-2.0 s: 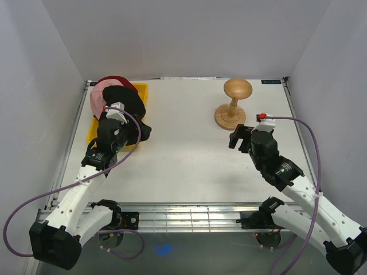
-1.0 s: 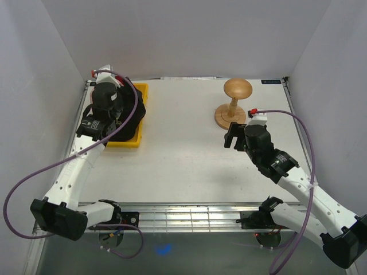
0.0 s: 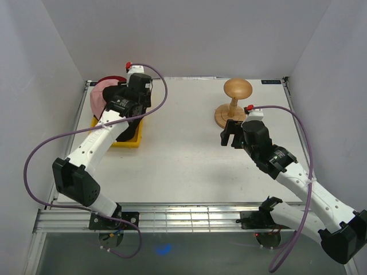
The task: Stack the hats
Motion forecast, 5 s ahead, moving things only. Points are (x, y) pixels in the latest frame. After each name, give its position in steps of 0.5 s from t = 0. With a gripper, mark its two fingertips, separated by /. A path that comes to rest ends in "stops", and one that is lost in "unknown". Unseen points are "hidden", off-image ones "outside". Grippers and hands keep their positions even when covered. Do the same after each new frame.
black cap: (123, 112) (123, 112) (123, 112) (123, 112) (123, 112) (123, 112) (124, 111) (136, 105) (167, 100) (200, 89) (229, 94)
robot's left gripper: (126, 100)/(141, 99) (123, 100)/(137, 100) (126, 99)/(137, 100) (124, 99)/(134, 100) (124, 99)/(131, 99) (127, 99)/(131, 99) (127, 94)/(129, 95) (130, 83)/(132, 83) (160, 77)/(162, 77) (192, 68)/(194, 68) (223, 77)/(225, 77)
robot's right gripper: (222, 133)/(241, 134) (222, 134)/(240, 134) (222, 135)/(241, 135) (223, 136)/(241, 136) (223, 136)/(241, 136) (223, 136)/(241, 137) (223, 136)/(241, 137) (224, 131)/(243, 132) (240, 101)/(260, 104) (250, 93)/(266, 100) (259, 88)/(274, 97)

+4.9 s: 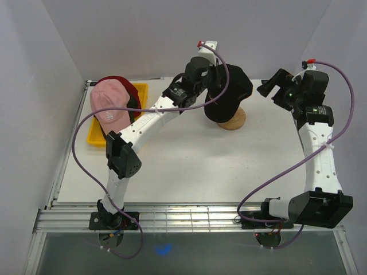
black cap: (228, 92) (237, 103) stops
robot's left gripper: (220, 74)/(222, 74) (232, 90)/(234, 90) (230, 93)/(232, 94) (225, 94)/(235, 96) (209, 80)/(224, 82) (99, 79)/(111, 71) (89, 101)/(98, 94) (93, 96)/(101, 88) (97, 97)/(104, 92) (101, 93)/(101, 93) (102, 88)/(102, 88)
robot's right gripper: (258, 88)/(274, 97) (259, 90)/(275, 100) (257, 95)/(271, 105) (256, 96)/(270, 105) (257, 96)/(271, 105) (249, 92)/(264, 99) (241, 99)/(256, 104) (241, 100)/(257, 104) stops

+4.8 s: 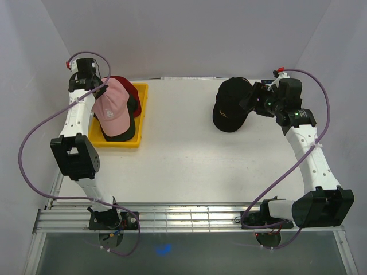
pink cap: (111, 105) (114, 97) (127, 82) (170, 73) (212, 85) (230, 97) (234, 97) (233, 100) stops
robot's left gripper: (102, 91)/(102, 91) (102, 79)/(102, 79) (117, 62)/(117, 62) (161, 53)/(161, 53) (208, 66)/(208, 66) (226, 82)/(226, 82) (235, 84)/(235, 84) (231, 93)/(231, 93) (229, 90)/(229, 90) (229, 96)/(229, 96) (225, 99)/(230, 100)
robot's right gripper: (241, 102)/(256, 107) (241, 102)/(257, 107) (242, 98)/(258, 103) (245, 93)/(262, 98) (256, 82)/(273, 88) (261, 83)/(277, 90) (261, 83)/(277, 90) (261, 84)/(277, 91) (260, 84)/(276, 91) (258, 87)/(273, 95) (258, 86)/(271, 94)

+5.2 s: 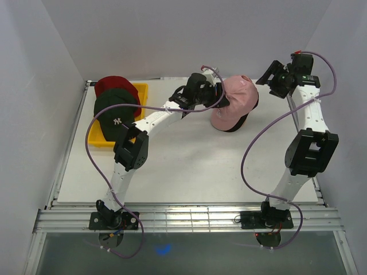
robot's left gripper: (222, 103)/(229, 103) (221, 104)/(229, 104) (221, 104)/(229, 104) (221, 104)/(229, 105) (221, 104)/(229, 105) (221, 104)/(229, 105) (221, 104)/(228, 105) (219, 105)/(228, 106) (218, 92)/(229, 94) (221, 87)/(232, 89) (220, 93)/(231, 94)
robot's right gripper: (257, 83)/(270, 92) (255, 84)/(266, 92) (258, 89)/(267, 96) (258, 86)/(267, 94) (255, 82)/(264, 90) (254, 84)/(261, 90) (257, 87)/(258, 88) (258, 92)/(259, 93) (258, 81)/(265, 86) (253, 84)/(259, 89) (254, 87)/(256, 88)

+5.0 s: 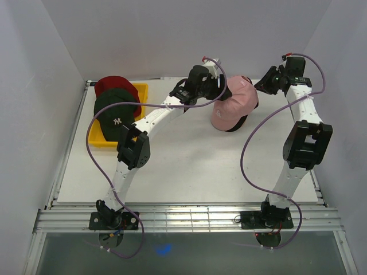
robot's right gripper: (254, 87)/(256, 88) (254, 89)/(261, 93) (254, 86)/(262, 93) (256, 82)/(264, 91) (252, 80)/(260, 89) (253, 83)/(258, 88) (254, 92)/(254, 93) (254, 102)/(254, 102) (263, 90)/(269, 97) (258, 80)/(262, 85) (252, 83)/(255, 86)

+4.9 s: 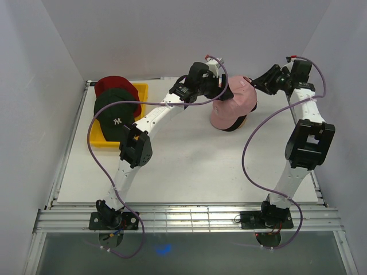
robot's left gripper: (222, 93)/(233, 96) (221, 93)/(233, 96) (221, 93)/(232, 95) (221, 93)/(232, 95) (221, 93)/(232, 95) (221, 93)/(232, 95) (221, 93)/(232, 95) (219, 91)/(231, 94) (181, 62)/(197, 62) (94, 84)/(108, 74) (103, 100)/(114, 92)
robot's right gripper: (252, 82)/(256, 86) (252, 86)/(254, 89) (253, 85)/(256, 87) (253, 85)/(255, 88) (253, 91)/(255, 93) (254, 92)/(254, 92) (257, 95)/(257, 95) (257, 95)/(260, 98) (260, 87)/(270, 96) (244, 96)/(255, 103) (243, 100)/(254, 107)

